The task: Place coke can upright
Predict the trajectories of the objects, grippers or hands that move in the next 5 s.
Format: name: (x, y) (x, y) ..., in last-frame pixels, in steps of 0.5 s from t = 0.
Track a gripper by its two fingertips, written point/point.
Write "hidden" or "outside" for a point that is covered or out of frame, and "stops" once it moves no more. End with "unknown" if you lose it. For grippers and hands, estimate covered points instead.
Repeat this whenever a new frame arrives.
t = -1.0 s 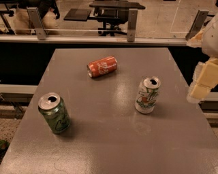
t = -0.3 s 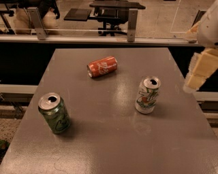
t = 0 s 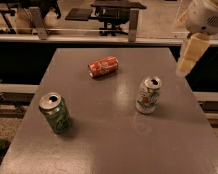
red coke can: (103, 67) (103, 67) (103, 67) (103, 67) (103, 67) (103, 67) (103, 67) (103, 64) (104, 57) (107, 53) (110, 54)
robot gripper: (181, 74)/(176, 24) (159, 65)/(152, 23) (137, 65)/(128, 28) (125, 70)/(115, 36) (113, 76)/(98, 46) (108, 79)/(92, 53) (106, 80)/(92, 58) (102, 74)/(94, 57) (101, 65)/(96, 50) (102, 61)/(98, 46) (104, 60)/(103, 45)

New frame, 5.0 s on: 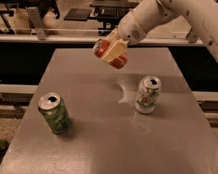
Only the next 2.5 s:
red coke can: (110, 54) (111, 55) (112, 58) (113, 60) (113, 62) (112, 63)
robot gripper: (104, 60)/(103, 45) (105, 61)/(105, 46) (106, 62)/(107, 48) (107, 64)/(111, 50) (108, 66)/(112, 51) (108, 67)/(113, 52)

